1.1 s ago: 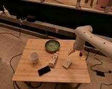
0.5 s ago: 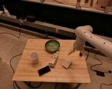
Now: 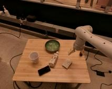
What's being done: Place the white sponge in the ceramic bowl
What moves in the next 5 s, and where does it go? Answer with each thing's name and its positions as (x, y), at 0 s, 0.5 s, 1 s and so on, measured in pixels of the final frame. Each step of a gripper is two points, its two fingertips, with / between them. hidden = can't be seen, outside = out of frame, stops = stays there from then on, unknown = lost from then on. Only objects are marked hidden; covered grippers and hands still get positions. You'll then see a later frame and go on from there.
white sponge: (67, 64) (67, 64) (67, 64) (67, 64) (67, 64) (67, 64) (67, 64) (67, 64) (68, 64) (69, 61) (69, 53)
robot's right gripper: (82, 57)/(70, 56) (82, 57)/(70, 56) (82, 57)/(70, 56) (82, 57)/(70, 56) (82, 58)/(70, 56) (79, 62)/(67, 59) (77, 64)/(65, 62) (74, 66)/(63, 62) (71, 66)/(65, 64) (70, 62)/(67, 61) (71, 55)/(68, 54)

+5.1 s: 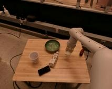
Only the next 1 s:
white sponge: (69, 52) (62, 46) (55, 41)
robot's right gripper: (70, 53)/(67, 52) (62, 45)/(59, 44) (60, 43)/(51, 40)

